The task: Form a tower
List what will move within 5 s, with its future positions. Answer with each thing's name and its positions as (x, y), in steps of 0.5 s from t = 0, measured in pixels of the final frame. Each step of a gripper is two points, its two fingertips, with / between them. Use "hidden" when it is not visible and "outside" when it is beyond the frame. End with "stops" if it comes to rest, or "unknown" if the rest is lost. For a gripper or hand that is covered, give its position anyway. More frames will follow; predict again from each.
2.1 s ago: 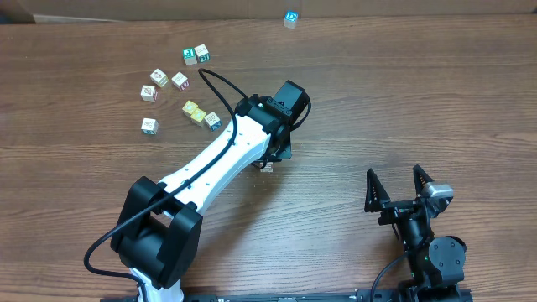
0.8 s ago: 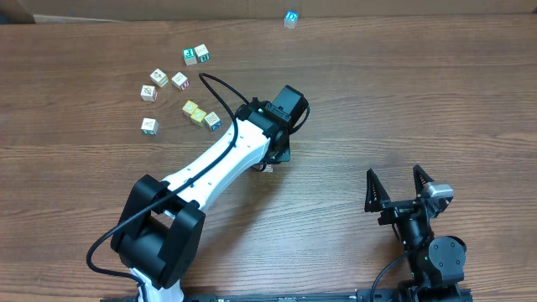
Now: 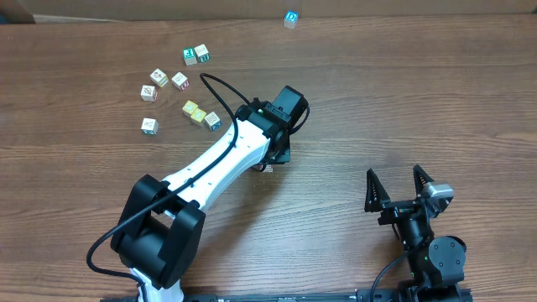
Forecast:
robot's left gripper: (256, 155)/(272, 155) (260, 155)/(270, 155) (259, 155)/(271, 155) (259, 155)/(271, 155) (253, 154)/(277, 156) (253, 150)/(283, 151) (248, 141)/(279, 141) (235, 131)/(267, 128) (218, 123)/(256, 115) (205, 119)/(243, 111) (205, 118)/(243, 110)

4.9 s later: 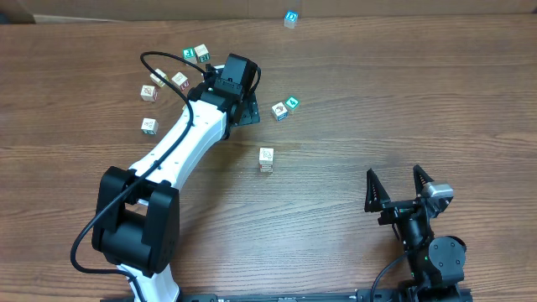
white block with blue side: hidden hidden hidden hidden (213, 122) (213, 122) hidden (219, 126) (226, 131) (231, 135) (231, 136)
robot's left gripper: (205, 118)/(243, 110) (205, 118)/(243, 110) (205, 117)/(244, 109) (223, 102)/(228, 101) (208, 100)/(214, 98) (209, 106)/(213, 105) (210, 111)/(213, 110) (214, 114)/(214, 114) (225, 123)/(225, 123) (228, 125)/(229, 125) (233, 122)/(234, 122)

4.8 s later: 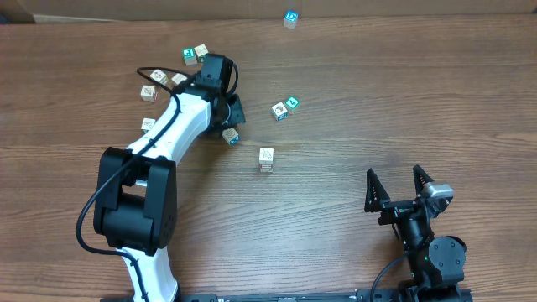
robot's left gripper: (230, 121)/(230, 121) (246, 129)/(246, 129) (243, 131)/(243, 131) (237, 139)/(237, 139) (235, 144)/(235, 144) (236, 131)/(243, 131) (215, 128)/(240, 135) (214, 126)/(236, 131) (215, 129)/(233, 132) (216, 133)/(234, 136) (220, 140)/(232, 142)

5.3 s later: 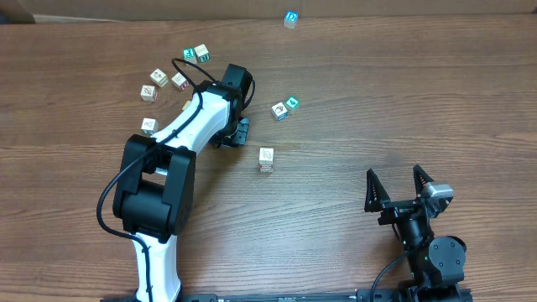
robot's left gripper: (221, 140)/(231, 142) (223, 141)/(233, 143) (226, 140)/(238, 142) (228, 141)/(236, 142) (228, 140)/(237, 141) (231, 137)/(236, 138) (231, 137)/(236, 138) (231, 137)/(236, 138) (225, 135)/(243, 137) stops

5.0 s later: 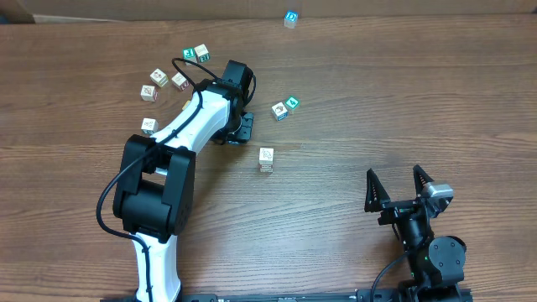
white block with blue side: (233, 138) (233, 138) (233, 138) (233, 138) (234, 136) (234, 131) (234, 133) (232, 128) (231, 123) hidden hidden
robot's left gripper: (227, 135)/(241, 137) (225, 135)/(243, 137) (227, 135)/(241, 137) (228, 135)/(241, 137) (233, 136)/(236, 136) (232, 131)/(237, 131) (230, 132)/(237, 133) (229, 136)/(236, 136) (226, 109)/(233, 108) (229, 104)/(240, 103) (233, 116)/(244, 114)

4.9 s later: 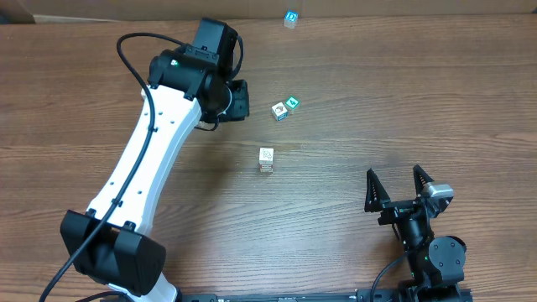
robot's left gripper: (230, 113)/(241, 112) (247, 124)/(256, 123) (257, 129)/(266, 128) (262, 133)/(271, 133) (258, 144)/(269, 143) (257, 147)/(269, 147) (250, 134)/(276, 135) (253, 147)/(277, 153) (256, 153)/(277, 159) (259, 157)/(274, 161) (262, 157)/(272, 160)

